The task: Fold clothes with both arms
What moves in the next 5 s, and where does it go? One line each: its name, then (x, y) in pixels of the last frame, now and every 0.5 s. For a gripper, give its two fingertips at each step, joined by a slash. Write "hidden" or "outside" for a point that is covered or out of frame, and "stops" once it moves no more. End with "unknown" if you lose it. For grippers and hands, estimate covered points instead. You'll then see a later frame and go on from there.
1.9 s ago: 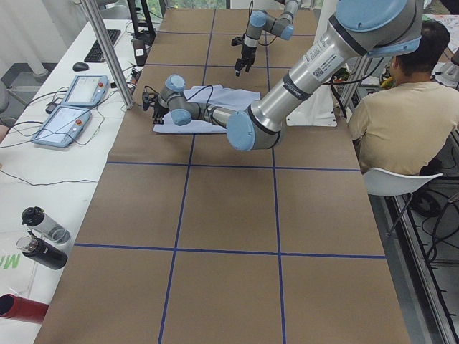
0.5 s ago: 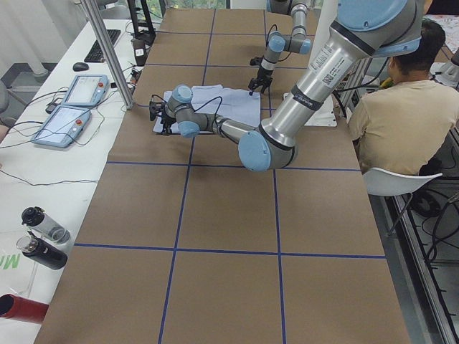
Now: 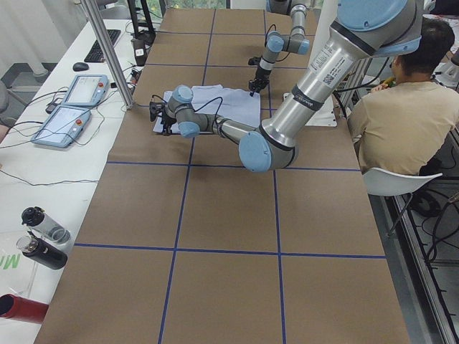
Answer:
robot's left gripper: (163, 134)/(163, 124) (164, 132)/(163, 123) (188, 130)/(186, 120) (229, 129)/(225, 118) (259, 125)/(253, 115) (266, 127)/(259, 118) (266, 130)/(260, 122) (265, 129)/(261, 124) (263, 125)/(263, 124) (262, 108)/(262, 108) (226, 95)/(226, 95)
robot's right gripper: (250, 96)/(257, 95) (254, 95)/(254, 95) (255, 92)/(255, 92) (258, 91)/(258, 91) (259, 90)/(259, 90) (259, 90)/(259, 90) (259, 90)/(259, 90) (259, 90)/(259, 90) (259, 89)/(259, 89) (258, 79)/(258, 79) (235, 66)/(235, 66)

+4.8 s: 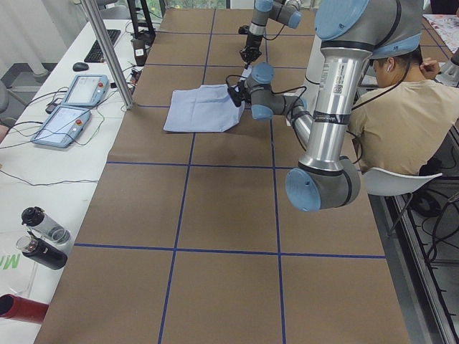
light blue shirt: (207, 107) (201, 107) (195, 107) (190, 106) (186, 107) stops
robot's left gripper: (242, 99)/(242, 99) (208, 96)/(208, 96) (187, 101)/(187, 101) (175, 109)/(175, 109) (164, 115)/(164, 114) (155, 120)/(153, 113) (155, 124)/(153, 114) (158, 136)/(159, 126) (161, 153)/(166, 143) (156, 185)/(165, 175) (147, 215)/(159, 202)
robot's right gripper: (246, 69)/(247, 69) (220, 65)/(221, 65) (198, 71)/(198, 71) (186, 79)/(187, 79) (181, 83)/(182, 83) (165, 77)/(176, 73) (164, 72)/(176, 68) (171, 62)/(180, 57) (181, 45)/(187, 39) (193, 27)/(196, 20) (209, 13)/(210, 7)

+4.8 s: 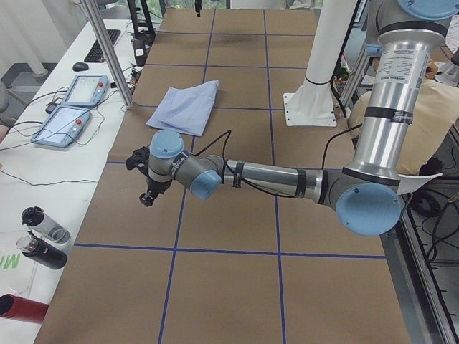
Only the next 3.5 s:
robot's left gripper: (149, 206)/(160, 195) (147, 225)/(161, 210) (161, 243)/(177, 221) (161, 241)/(176, 219) (168, 237)/(179, 214) (183, 242)/(194, 218) (180, 231)/(193, 208) (180, 225)/(193, 203)
robot's right gripper: (201, 17)/(202, 10) (219, 11)/(219, 5) (228, 9)/(227, 4) (226, 10)/(226, 5) stops

